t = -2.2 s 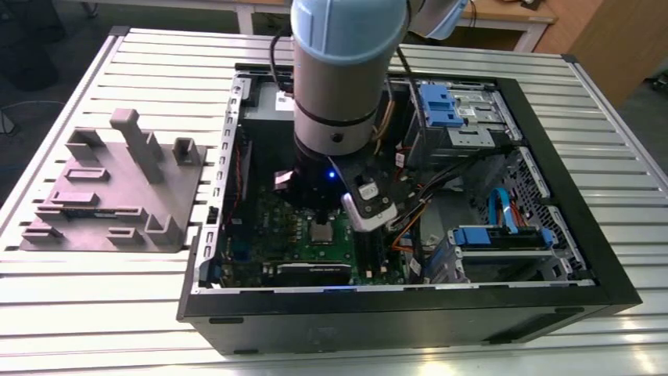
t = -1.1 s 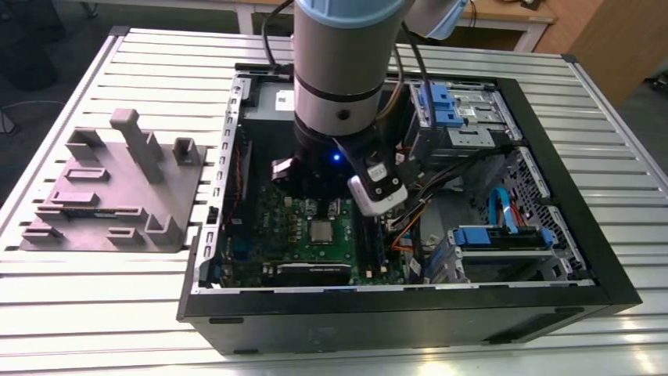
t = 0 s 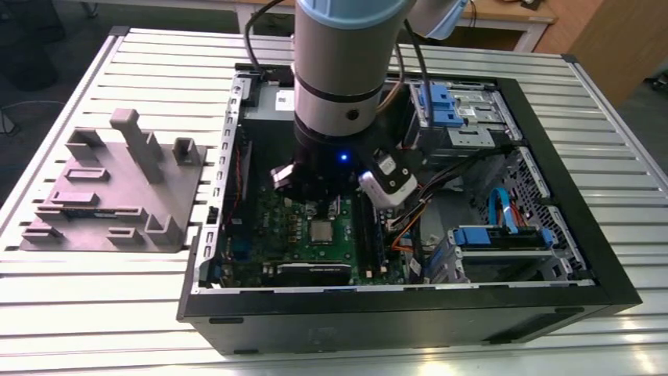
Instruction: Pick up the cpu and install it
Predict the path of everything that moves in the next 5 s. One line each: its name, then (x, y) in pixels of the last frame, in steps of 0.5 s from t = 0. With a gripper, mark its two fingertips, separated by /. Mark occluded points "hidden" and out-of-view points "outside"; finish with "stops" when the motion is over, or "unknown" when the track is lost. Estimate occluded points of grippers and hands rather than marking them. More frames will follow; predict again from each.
gripper: (325, 212)/(325, 212) (324, 212)/(324, 212) (324, 212)/(324, 213) (324, 212)/(324, 213) (324, 213)/(324, 213) (329, 212)/(329, 213) (337, 211)/(336, 211) (343, 210)/(343, 210) (343, 212)/(342, 212) (344, 210)/(344, 211) (348, 203)/(348, 203)

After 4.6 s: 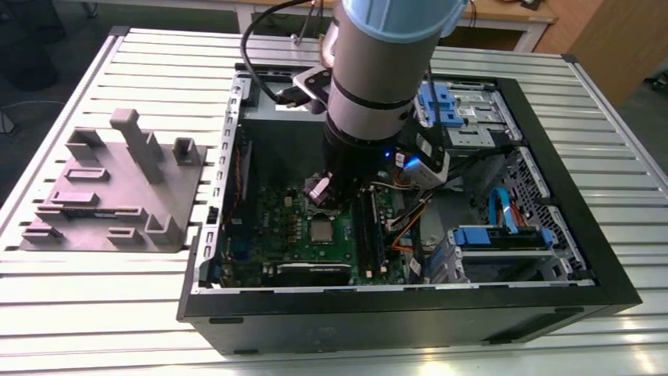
gripper: (345, 209)/(345, 209) (349, 202)/(349, 202) (351, 200)/(351, 200) (350, 201)/(350, 201) (351, 195)/(351, 195) (352, 189)/(352, 189) (354, 186)/(354, 186) stops

